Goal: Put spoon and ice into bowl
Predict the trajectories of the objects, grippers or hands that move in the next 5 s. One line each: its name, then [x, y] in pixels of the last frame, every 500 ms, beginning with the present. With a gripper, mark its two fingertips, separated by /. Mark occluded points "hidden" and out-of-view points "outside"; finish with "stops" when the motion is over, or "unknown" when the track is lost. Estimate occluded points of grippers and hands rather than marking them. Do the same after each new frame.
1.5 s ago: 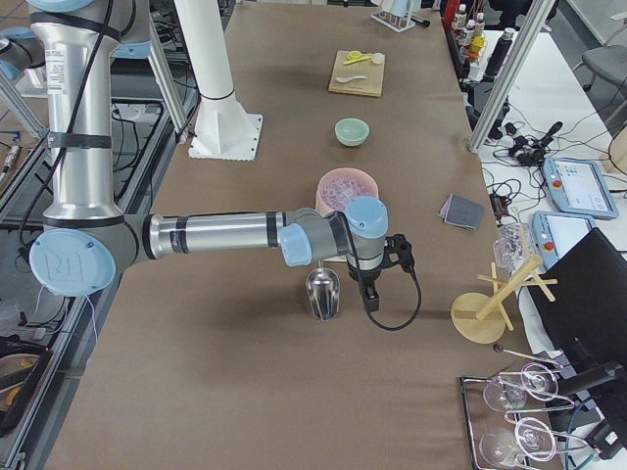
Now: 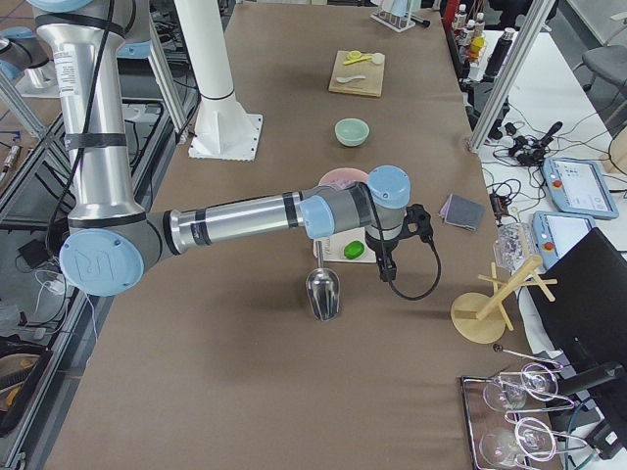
white spoon: [350, 79] [350, 79] [350, 79] [350, 80] [351, 80] [353, 80] [358, 95] [364, 110] [365, 118] [364, 123] [363, 129]
right black gripper (near arm): [385, 281]/[392, 280] [378, 244]/[384, 243] [370, 206]/[376, 205] [367, 185]/[372, 185] [368, 182]/[372, 181] [368, 179]/[373, 178] [363, 189]/[368, 188] [358, 199]/[363, 197] [354, 200]/[359, 198] [351, 197]/[355, 195] [348, 195]/[352, 193]
left black gripper (far arm): outside outside outside [363, 72]/[363, 69] [361, 76]/[361, 74] [359, 81]/[359, 78] [362, 96]/[362, 93] [366, 111]/[366, 108] [367, 118]/[367, 115] [369, 122]/[369, 119] [370, 126]/[370, 123]

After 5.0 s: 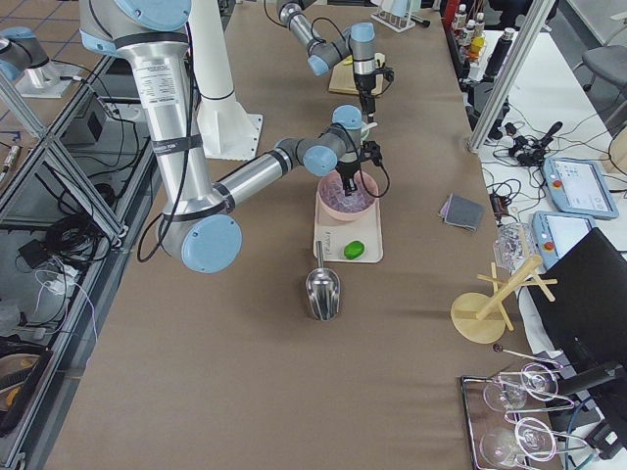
clear ice cube: [349, 194] [347, 172] [346, 150] [344, 129] hidden hidden [348, 135] stops
right black gripper (near arm): [348, 195]/[352, 193] [346, 173]/[350, 171] [344, 150]/[348, 149] [342, 128]/[346, 127] [360, 161]/[366, 160] [379, 198]/[387, 196] [383, 255]/[394, 254] [378, 300]/[390, 298] [375, 311]/[386, 310] [374, 316]/[384, 315] [372, 322]/[382, 321]
left black gripper (far arm): [370, 126]/[370, 123] [371, 100]/[371, 97] [372, 74]/[372, 71] [373, 48]/[373, 45] [372, 41]/[372, 38] [372, 36]/[372, 33] [360, 26]/[360, 23] [350, 22]/[350, 19] [348, 19]/[348, 16] [349, 16]/[349, 13] [350, 13]/[350, 10]

